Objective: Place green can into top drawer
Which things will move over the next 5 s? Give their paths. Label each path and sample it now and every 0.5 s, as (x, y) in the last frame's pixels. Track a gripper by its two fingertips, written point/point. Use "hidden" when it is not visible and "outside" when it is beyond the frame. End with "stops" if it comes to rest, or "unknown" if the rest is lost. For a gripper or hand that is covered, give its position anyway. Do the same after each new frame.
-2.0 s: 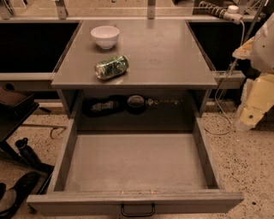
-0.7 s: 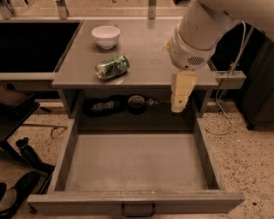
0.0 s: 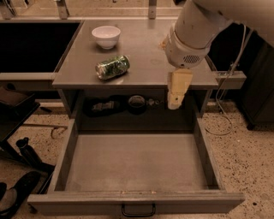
green can: (112, 68) (112, 68) (112, 68) (112, 68) (112, 68) (112, 68) (112, 68) (111, 65) (109, 63) (112, 64) (118, 63)
robot gripper with yellow fingers: (173, 107)/(160, 45) (158, 92)/(145, 35) (146, 80)/(133, 31) (143, 80)/(130, 35) (140, 80)/(127, 38) (132, 80)/(118, 37) (121, 81)/(103, 42) (117, 77)/(104, 48) (112, 72)/(104, 54) (115, 74)/(107, 55) (122, 75)/(113, 56)

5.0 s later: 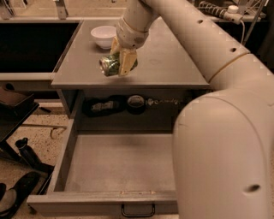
green can: (118, 63) (121, 73) (126, 87) (126, 98) (122, 98) (121, 101) (121, 114) (125, 141) (124, 159) (120, 165) (119, 167)
robot gripper with yellow fingers: (122, 75)/(113, 56) (127, 87)/(116, 65) (132, 102)/(121, 78) (129, 113)/(121, 89) (124, 113)/(117, 89) (123, 115)/(116, 92) (122, 129)/(117, 106) (125, 155)/(121, 132) (123, 173)/(121, 150) (120, 178)/(117, 155) (119, 180)/(116, 157)

